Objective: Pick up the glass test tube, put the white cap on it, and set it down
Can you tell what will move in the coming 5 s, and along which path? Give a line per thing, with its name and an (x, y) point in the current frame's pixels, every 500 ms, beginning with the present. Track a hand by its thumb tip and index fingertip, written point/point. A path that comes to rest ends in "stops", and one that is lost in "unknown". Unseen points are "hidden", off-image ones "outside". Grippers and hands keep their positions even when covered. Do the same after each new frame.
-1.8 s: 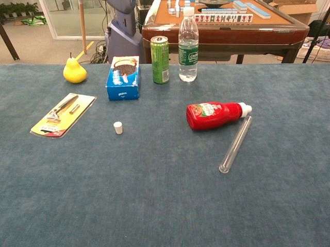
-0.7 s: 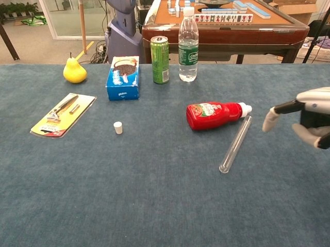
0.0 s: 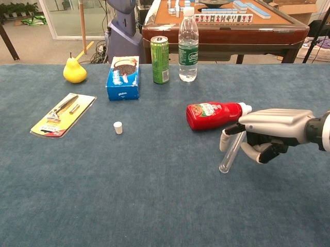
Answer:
glass test tube: (236, 144) (238, 145) (252, 144) (272, 144) (280, 145) (280, 145) (280, 145) (281, 153) (279, 162) (278, 165) (273, 167)
right hand: (242, 145)/(222, 150) (247, 148)/(228, 153) (267, 149)/(247, 153) (308, 146)/(285, 150) (329, 118)/(315, 122) (322, 111)/(303, 114) (297, 110)/(279, 112) (283, 115)/(266, 117) (284, 118)/(264, 120) (287, 125)/(266, 127) (275, 136)/(255, 137)

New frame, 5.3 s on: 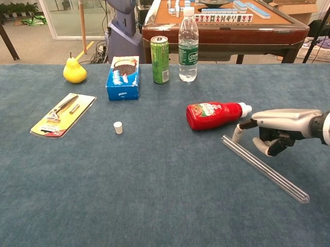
glass test tube: (265, 169) (255, 177) (254, 179) (257, 177) (263, 168) (255, 156) (244, 152) (238, 151) (234, 147) stops
right hand: (255, 140)/(235, 141) (251, 151)/(227, 153) (273, 174)/(243, 177) (299, 187)/(269, 190) (313, 174)/(284, 178) (298, 153)/(275, 156) (286, 147)/(264, 150) (259, 152)/(237, 155) (254, 147)/(232, 150) (247, 138)/(225, 124) (237, 149)/(220, 133)

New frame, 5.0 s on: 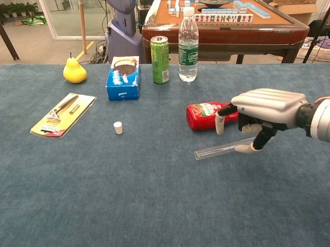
glass test tube: (234, 147) (234, 147) (234, 147) (234, 147) (235, 149) (237, 143) (248, 118) (277, 87) (287, 89) (294, 92) (292, 94)
left hand: outside outside outside outside outside outside outside (38, 119)/(73, 81) (91, 123)/(114, 100) (118, 125)/(129, 112) (113, 128)/(123, 116)
right hand: (237, 149)/(220, 133) (239, 145)/(226, 134) (242, 150)/(229, 140) (241, 152)/(228, 143) (240, 153)/(231, 145) (242, 148)/(233, 140) (253, 123)/(244, 115) (281, 92)/(271, 83) (290, 93)/(280, 85) (297, 96)/(287, 88) (294, 99)/(285, 91)

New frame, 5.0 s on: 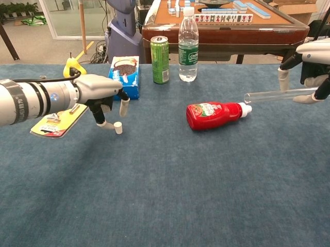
glass test tube: (292, 94) (292, 95) (294, 95) (297, 95) (296, 96) (271, 94) (219, 91) (193, 82) (186, 80) (184, 80) (181, 81)
white cap: (118, 128) (118, 128) (118, 128) (118, 128) (118, 123) (111, 96) (96, 43) (114, 29) (138, 39) (146, 41) (146, 40)
left hand: (113, 128)/(123, 116) (114, 130)/(121, 120) (115, 131)/(121, 122) (116, 131)/(120, 123) (116, 126)/(120, 118) (109, 98)/(112, 89) (93, 46)/(95, 34) (111, 33)/(113, 20) (136, 42)/(138, 30) (144, 45)/(145, 33) (144, 43)/(145, 31)
right hand: (294, 99)/(285, 91) (295, 99)/(285, 92) (298, 100)/(288, 92) (300, 100)/(290, 92) (298, 101)/(289, 93) (275, 100)/(266, 91) (224, 98)/(218, 89) (197, 92)/(194, 81) (190, 91)/(187, 80) (188, 91)/(186, 80) (187, 92)/(185, 81)

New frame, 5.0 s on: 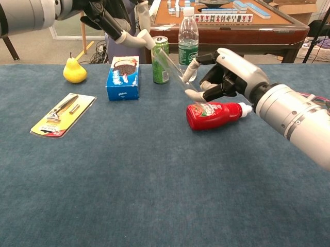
glass test tube: (181, 81) (181, 80) (180, 80) (179, 80) (178, 78) (182, 80) (201, 94) (220, 118) (223, 132) (222, 139) (218, 143)
white cap: (146, 40) (147, 42) (149, 45) (152, 46) (155, 47) (153, 55) (161, 84) (183, 121) (187, 137) (186, 146) (180, 152)
left hand: (144, 43)/(145, 31) (145, 45)/(146, 33) (147, 48)/(149, 36) (150, 50)/(151, 37) (153, 51)/(154, 38) (147, 53)/(155, 28) (125, 57)/(143, 12) (103, 61)/(122, 16) (99, 67)/(117, 22) (100, 71)/(118, 27) (100, 72)/(119, 29)
right hand: (187, 92)/(185, 81) (186, 92)/(184, 81) (186, 91)/(183, 80) (184, 91)/(182, 80) (182, 90)/(180, 79) (185, 90)/(183, 79) (204, 100)/(201, 90) (226, 122)/(221, 113) (227, 137)/(222, 128) (227, 143)/(221, 133) (226, 145)/(220, 133)

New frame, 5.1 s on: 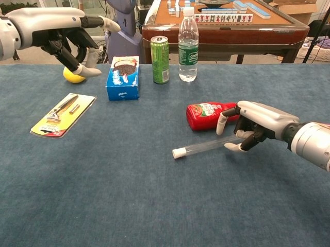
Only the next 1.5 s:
left hand: (100, 73)/(119, 29) (90, 68)/(108, 26) (16, 69)/(30, 25) outside
right hand: (226, 145)/(219, 133) (232, 129)/(223, 113) outside outside

